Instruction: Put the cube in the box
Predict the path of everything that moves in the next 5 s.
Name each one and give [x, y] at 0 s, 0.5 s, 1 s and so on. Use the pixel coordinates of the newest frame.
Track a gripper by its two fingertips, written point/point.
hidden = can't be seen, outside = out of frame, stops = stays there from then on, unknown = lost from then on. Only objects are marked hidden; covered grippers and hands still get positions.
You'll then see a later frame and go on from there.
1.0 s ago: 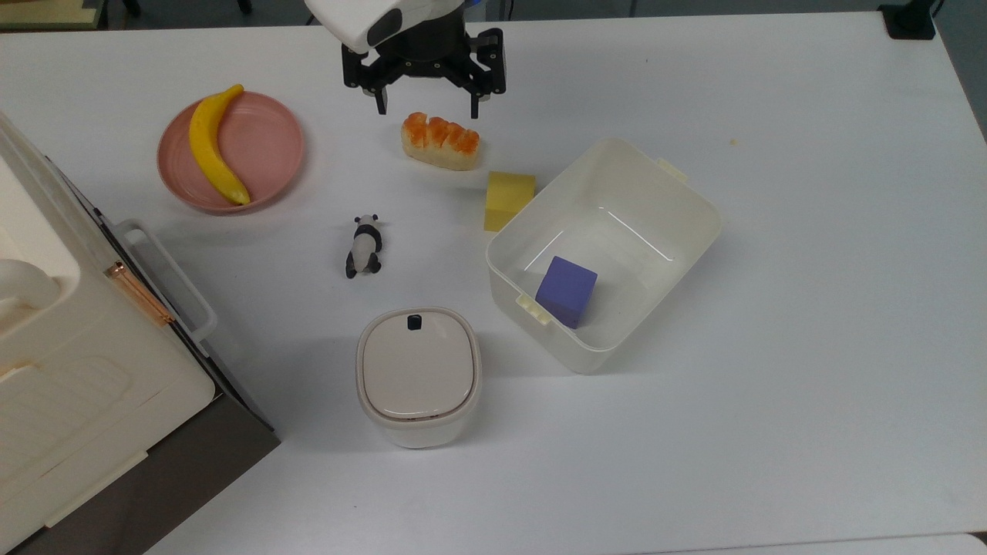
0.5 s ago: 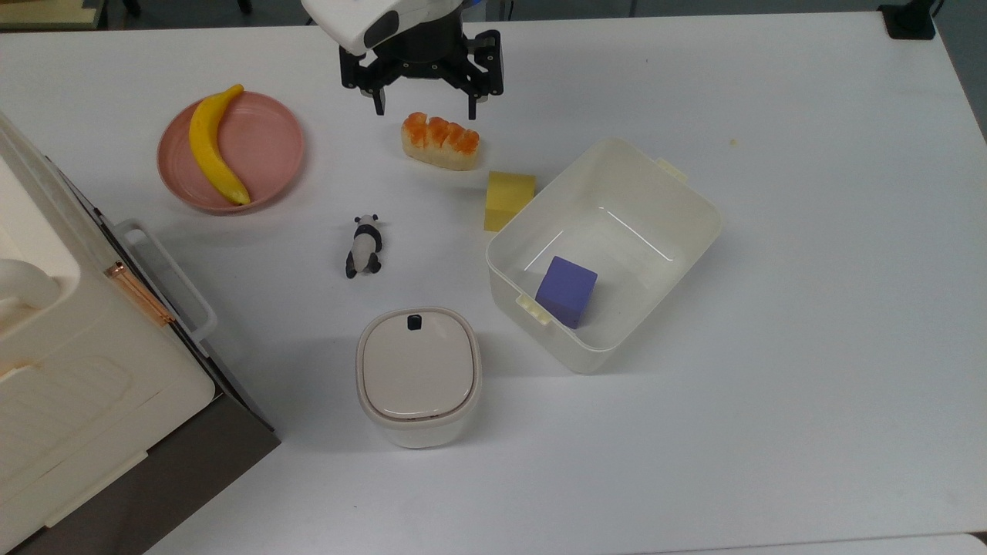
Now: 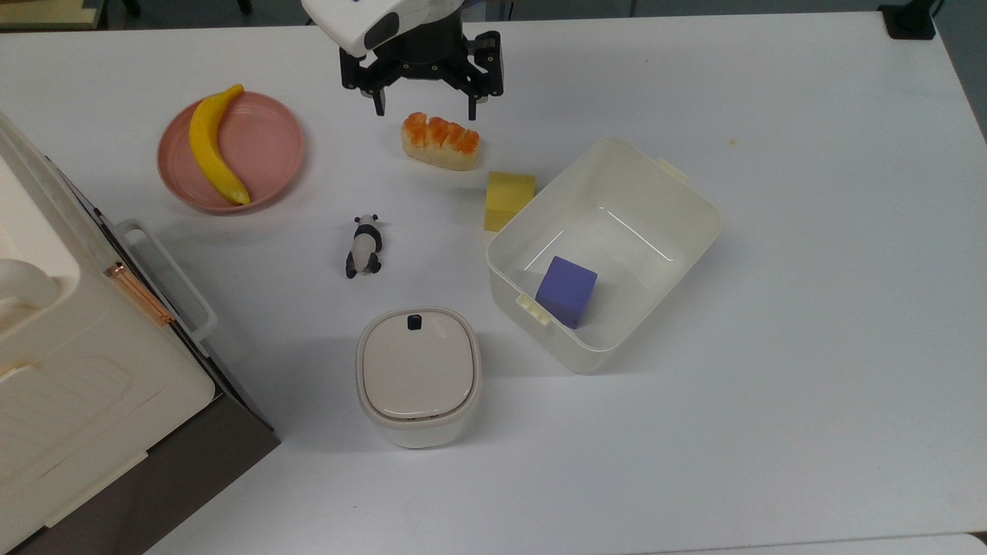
gripper: [387, 107]/[468, 112] [390, 118]/[469, 114] [433, 155]/[501, 144] [473, 202]/[536, 193] [478, 202]/[541, 193] [468, 191]/[532, 181] [474, 184]/[537, 173] [484, 186]/[540, 176] [488, 187]/[521, 181] [476, 188]/[522, 180] [466, 188]/[529, 178]

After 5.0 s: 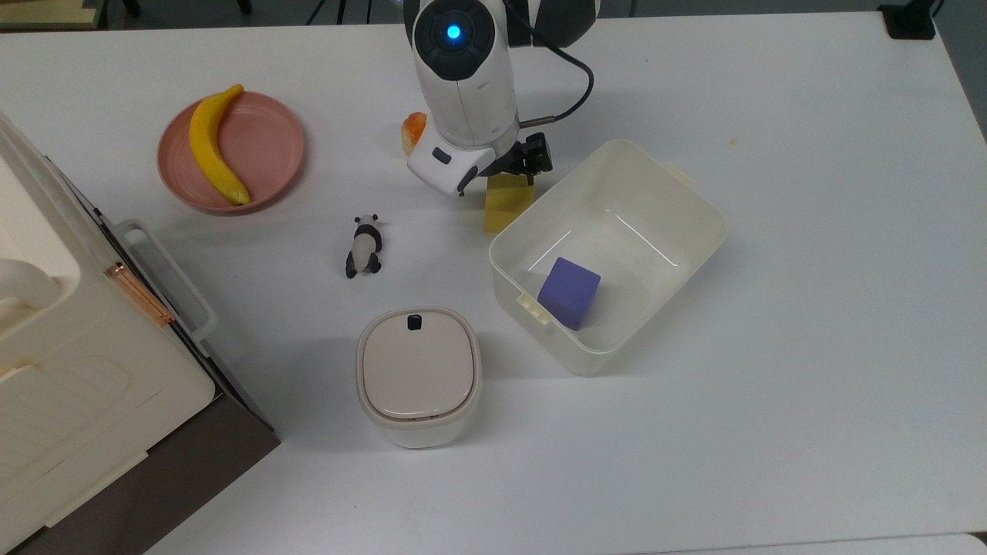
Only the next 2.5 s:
yellow cube: [509, 204] [509, 203] [510, 184] [534, 205] [599, 262] [630, 283]
gripper: [465, 188]/[527, 178] [486, 208]/[548, 201] [487, 187]/[527, 179] [508, 176]/[556, 163] [546, 252]/[619, 237] [496, 186]/[571, 178]

